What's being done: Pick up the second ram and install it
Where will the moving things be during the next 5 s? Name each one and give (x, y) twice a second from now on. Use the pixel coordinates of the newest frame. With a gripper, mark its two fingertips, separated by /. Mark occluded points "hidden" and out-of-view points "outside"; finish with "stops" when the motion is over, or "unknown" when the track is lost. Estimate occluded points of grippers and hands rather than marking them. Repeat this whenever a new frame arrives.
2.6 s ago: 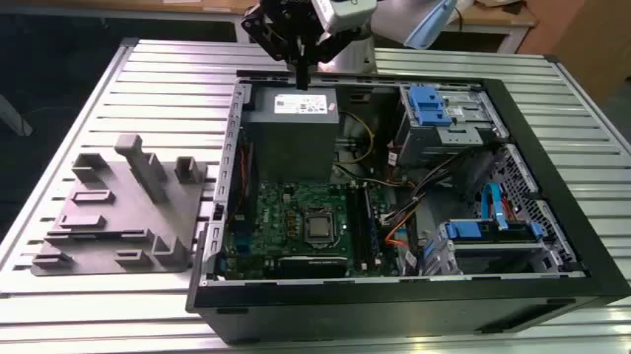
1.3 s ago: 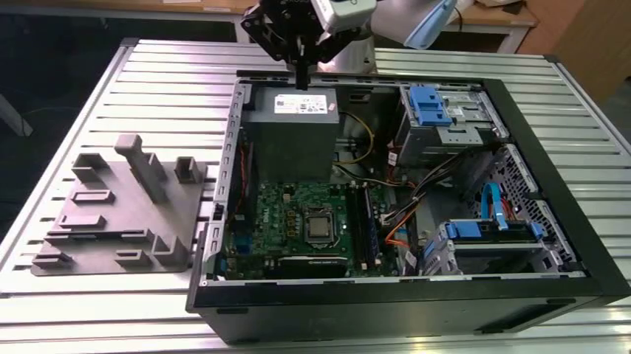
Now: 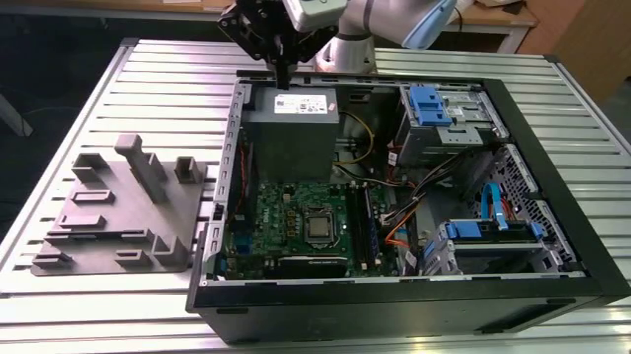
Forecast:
gripper: (285, 91)/(285, 91) (272, 91)/(272, 91) (257, 91)/(257, 91) (242, 91)/(242, 91) (227, 91)/(227, 91) (210, 91)/(210, 91) (193, 91)/(193, 91) (178, 92)/(178, 92) (168, 92)/(168, 92) (157, 93)/(157, 93) (145, 94)/(145, 94)

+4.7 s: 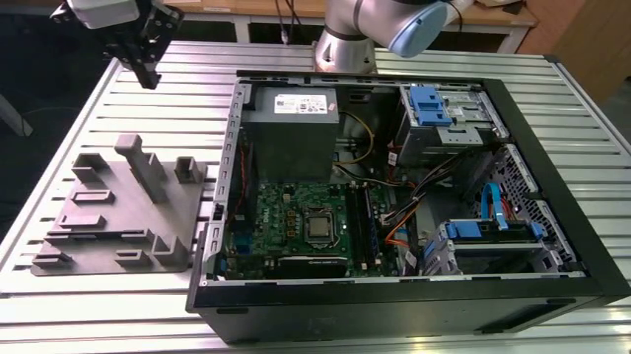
gripper: (152, 93)/(152, 93) (140, 94)/(140, 94) (129, 95)/(129, 95) (119, 96)/(119, 96) (109, 98)/(109, 98) (101, 103)/(101, 103) (95, 108)/(95, 108) (91, 113)/(91, 113) (87, 119)/(87, 119) (85, 124)/(85, 124) (82, 130)/(82, 130)

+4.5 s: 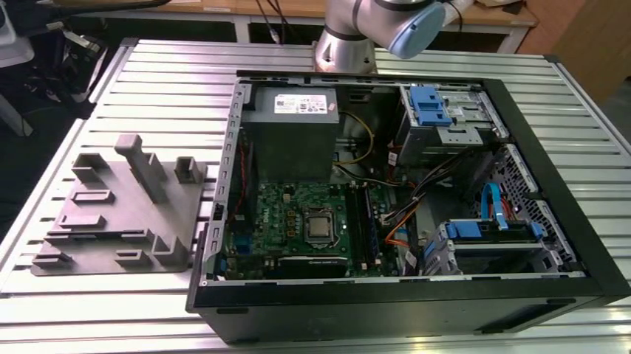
gripper: (85, 124)/(85, 124) (82, 130)/(82, 130) (79, 137)/(79, 137) (79, 144)/(79, 144) (79, 151)/(79, 151) (78, 158)/(78, 158) (77, 165)/(77, 165) (76, 169)/(76, 169) (76, 169)/(76, 169) (77, 173)/(77, 173) (75, 180)/(75, 180)

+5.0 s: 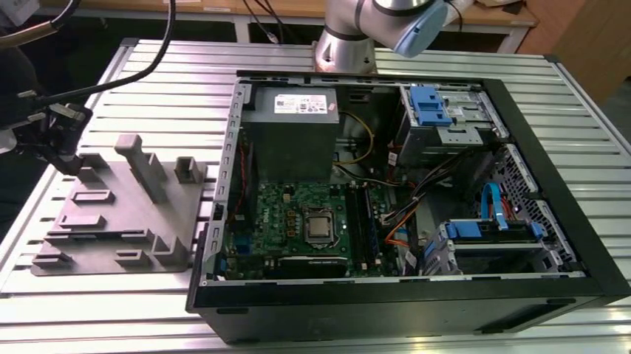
gripper: (75, 180)/(75, 180) (75, 187)/(75, 187) (75, 192)/(75, 192) (75, 197)/(75, 197) (77, 203)/(77, 203) (78, 207)/(78, 207) stops

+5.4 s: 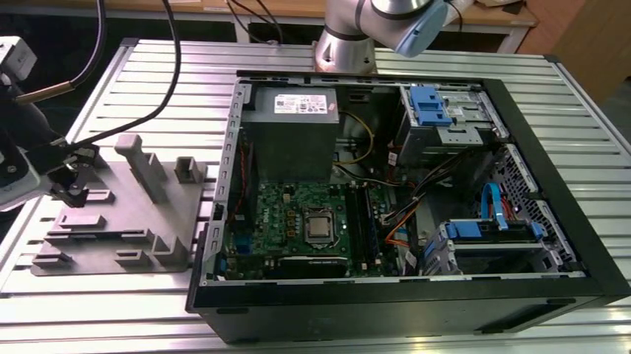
gripper: (82, 212)/(82, 212) (83, 213)/(83, 213) (84, 215)/(84, 215) (85, 216)/(85, 216) (85, 218)/(85, 218) (86, 219)/(86, 219) (86, 220)/(86, 220) stops

